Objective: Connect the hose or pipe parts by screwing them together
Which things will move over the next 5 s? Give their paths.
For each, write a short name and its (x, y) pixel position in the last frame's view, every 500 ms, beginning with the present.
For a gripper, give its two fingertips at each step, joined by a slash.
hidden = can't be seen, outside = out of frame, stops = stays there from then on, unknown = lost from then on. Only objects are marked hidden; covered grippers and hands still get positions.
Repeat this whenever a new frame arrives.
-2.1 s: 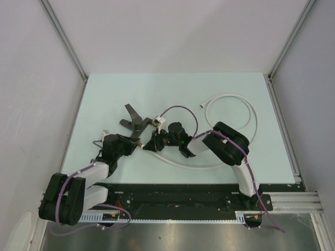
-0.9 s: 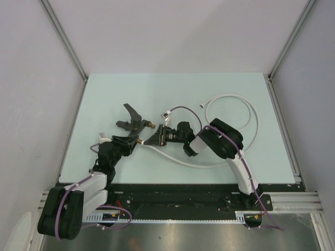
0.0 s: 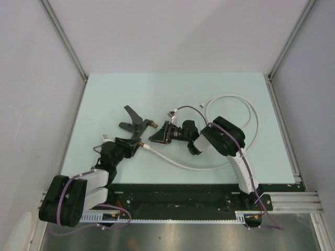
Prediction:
dark grey faucet: (137, 127) (138, 128) (139, 129) (140, 130) (140, 130) (139, 131) (139, 130) (141, 129) (145, 129) (147, 130) (147, 132)
robot's left gripper: (139, 142)/(140, 139) (141, 145)/(141, 141) (142, 146)/(142, 142) (142, 147)/(143, 144) (143, 148)/(143, 145) (142, 149)/(143, 145) (142, 147)/(143, 144) (145, 144)/(145, 141) (146, 145)/(147, 141) (148, 147)/(149, 144) (149, 149)/(150, 146)
robot's right gripper: (149, 139)/(150, 140) (144, 137)/(148, 132) (145, 159)/(147, 147) (148, 154)/(149, 147) (149, 155)/(150, 149) (147, 152)/(148, 150) (147, 151)/(148, 149) (149, 149)/(150, 147) (150, 147)/(152, 145) (148, 147)/(155, 136) (152, 159)/(156, 147)

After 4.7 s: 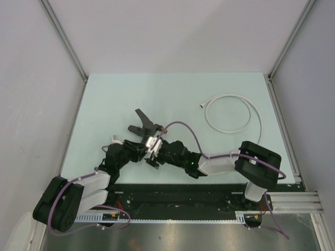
robot's right gripper: (145, 157)/(152, 144) (156, 157)/(158, 148) (154, 156)/(155, 153) (153, 155)/(154, 153) (153, 153)/(156, 146) (152, 165)/(156, 152) (155, 159)/(157, 151) (154, 156)/(155, 153) (151, 154)/(152, 152) (152, 153)/(155, 149) (151, 162)/(157, 149)

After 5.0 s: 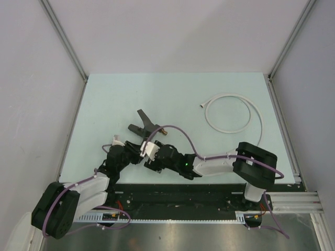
robot's right gripper: (151, 162)/(157, 149) (157, 158)/(160, 150) (156, 156)/(157, 153) (152, 157)/(154, 154) (151, 158)/(153, 155) (151, 161)/(157, 150) (156, 162)/(159, 153) (156, 156)/(157, 153) (153, 153)/(155, 151) (151, 153)/(152, 151) (149, 157)/(153, 151)

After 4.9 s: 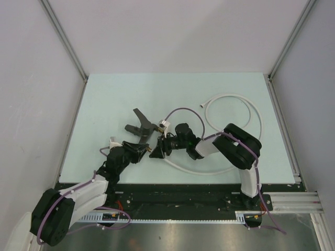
robot's right gripper: (149, 156)/(153, 152) (149, 160)/(157, 148) (155, 160)/(159, 149) (154, 155)/(154, 154) (153, 152)/(153, 151) (154, 153)/(155, 152) (154, 153)/(158, 148) (153, 161)/(157, 150) (158, 158)/(160, 150) (158, 155)/(158, 154) (154, 155)/(156, 153)

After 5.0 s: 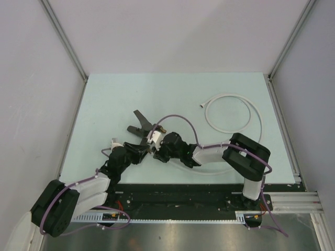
robot's right gripper: (154, 155)/(156, 153) (153, 156)/(154, 155) (148, 156)/(156, 146) (152, 163)/(158, 149) (156, 162)/(159, 154) (156, 157)/(157, 155) (155, 155)/(155, 153) (153, 154)/(154, 154) (151, 150)/(153, 149) (149, 153)/(154, 145) (155, 163)/(159, 153)

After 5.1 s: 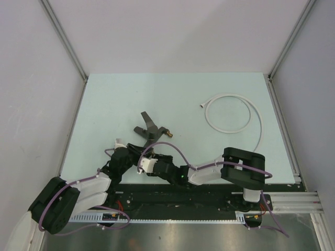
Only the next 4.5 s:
robot's right gripper: (157, 164)/(160, 155) (158, 158)/(159, 155) (155, 156)/(157, 153) (154, 156)/(155, 154) (151, 155)/(152, 154) (151, 154)/(153, 153) (153, 151)/(159, 143) (154, 164)/(158, 152) (154, 164)/(156, 154) (155, 157)/(155, 157)

